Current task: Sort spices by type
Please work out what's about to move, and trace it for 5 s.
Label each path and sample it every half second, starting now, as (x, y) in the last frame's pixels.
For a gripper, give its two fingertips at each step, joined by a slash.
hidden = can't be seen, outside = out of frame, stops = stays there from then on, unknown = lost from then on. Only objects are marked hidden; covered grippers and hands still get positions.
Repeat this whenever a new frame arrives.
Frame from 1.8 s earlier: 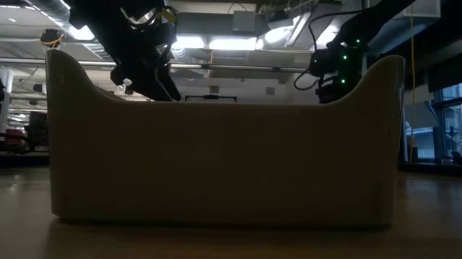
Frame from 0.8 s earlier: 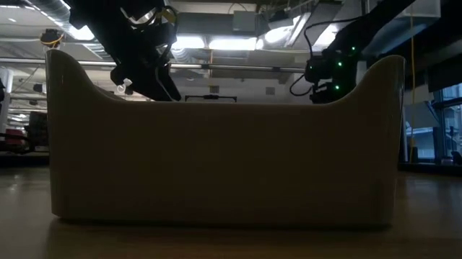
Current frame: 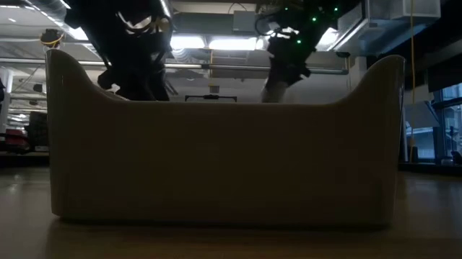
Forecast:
robot's left gripper: (170, 107)/(161, 114) (164, 111)/(158, 117) (166, 110)/(161, 116) (166, 110)/(161, 116) (166, 110)/(161, 116) (166, 110)/(163, 114) (172, 95)/(170, 94) (134, 57)/(119, 44) outside outside outside
robot's right gripper: (269, 84)/(279, 88) (250, 96)/(260, 99) (242, 112)/(252, 113) (244, 130)/(254, 130) (245, 130)/(256, 126) (259, 74)/(268, 75) (293, 77)/(302, 78) (307, 99)/(318, 102) (299, 93)/(311, 99) stops

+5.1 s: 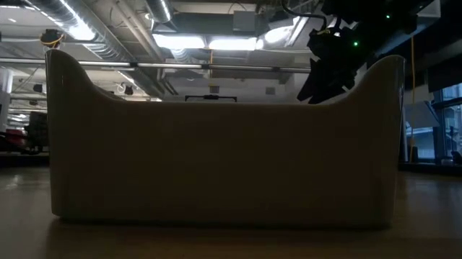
small labeled spice jar: hidden hidden (1, 76) (80, 60) (185, 57) (224, 76) hidden hidden hidden hidden hidden
robot's left gripper: outside outside outside (96, 37)/(84, 17) (185, 44)/(183, 35) (239, 70)/(242, 65) (240, 109)/(245, 108) (242, 122)/(248, 122) (236, 93)/(243, 90) (188, 71)/(191, 70) (160, 103)/(164, 98)
robot's right gripper: (299, 94)/(312, 100) (300, 94)/(312, 100) (300, 95)/(312, 100) (300, 102)/(311, 105) (298, 105)/(309, 107) (298, 105)/(308, 108) (298, 105)/(309, 108) (298, 105)/(308, 108) (298, 105)/(308, 108) (300, 99)/(313, 99) (327, 97)/(343, 89)

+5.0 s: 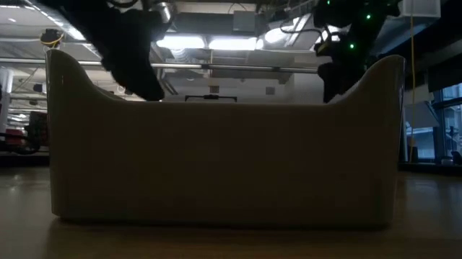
small clear spice jar: hidden hidden hidden hidden hidden hidden hidden hidden (288, 81) (281, 76) (276, 99)
robot's left gripper: (160, 103)/(164, 98) (142, 122)/(141, 120) (142, 122)/(139, 120) (142, 121)/(140, 119) (143, 120)/(141, 118) (143, 120)/(141, 118) (146, 118)/(145, 118) stops
robot's right gripper: (327, 97)/(343, 89) (352, 110)/(373, 104) (358, 126)/(379, 120) (361, 138)/(377, 132) (366, 145)/(378, 139) (366, 144)/(373, 140) (346, 135)/(354, 135) (322, 128)/(328, 129) (295, 83)/(300, 87) (283, 60)/(285, 67) (276, 95)/(278, 100)

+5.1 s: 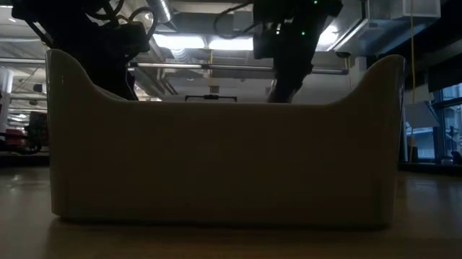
robot's left gripper: (147, 118)/(144, 118) (147, 118)/(145, 118) (148, 117)/(145, 118) (148, 117)/(146, 117) (158, 109)/(156, 108) (170, 87)/(170, 82) (99, 55)/(89, 32) outside outside outside outside
robot's right gripper: (276, 102)/(278, 105) (275, 124)/(276, 125) (274, 129)/(275, 130) (276, 115)/(273, 115) (280, 66)/(275, 75) (307, 65)/(300, 70) (325, 99)/(319, 96) (326, 92)/(322, 90) stops

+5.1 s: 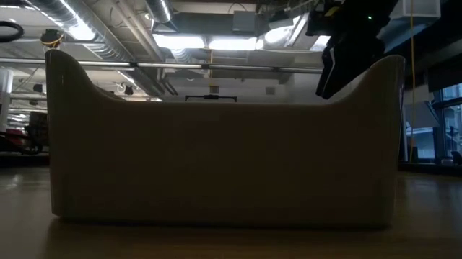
white plastic bin: (225, 150) (225, 150) (225, 150) (219, 150) (204, 152) stops
large red-lidded spice container: hidden hidden hidden (177, 69) (177, 117) (190, 142) stops
robot's left gripper: outside outside (152, 11)/outside (191, 73)/(181, 60) (194, 98)/(178, 90) (196, 95)/(175, 85) (172, 43)/(148, 27) (138, 83)/(127, 77) (141, 110)/(140, 108) (151, 104)/(153, 102) (150, 105)/(152, 103)
robot's right gripper: (324, 92)/(320, 90) (327, 92)/(321, 91) (327, 90)/(319, 91) (326, 89)/(318, 90) (326, 89)/(317, 90) (319, 86)/(312, 87) (307, 79)/(306, 84) (300, 92)/(308, 89) (318, 105)/(330, 99) (337, 114)/(348, 108) (344, 129)/(353, 122)

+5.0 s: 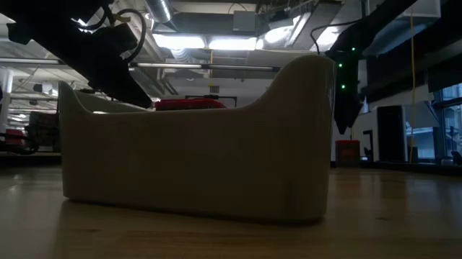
white plastic bin: (201, 152) (201, 152) (201, 152) (201, 152) (201, 152) (201, 152) (202, 152) (205, 152) (209, 152) (214, 152) (218, 153)
large orange-labeled spice container: (348, 153) (348, 153) (346, 153) (335, 131) (312, 89) (287, 60) (281, 40) (281, 42) (282, 57) (283, 82) (284, 115)
robot's left gripper: (150, 105)/(152, 103) (150, 105)/(152, 103) (150, 105)/(152, 102) (150, 105)/(153, 102) (150, 117)/(152, 116) (152, 134)/(151, 134) (152, 134)/(145, 128) (131, 129)/(115, 110) (127, 127)/(108, 109) (129, 126)/(111, 109) (130, 124)/(111, 107)
robot's right gripper: (344, 129)/(353, 122) (348, 140)/(354, 132) (350, 148)/(354, 143) (335, 131)/(338, 128) (316, 90)/(318, 90) (289, 51)/(288, 61) outside/(280, 20) outside/(279, 28) (277, 5)/(266, 33) (289, 64)/(281, 79) (283, 104)/(280, 109)

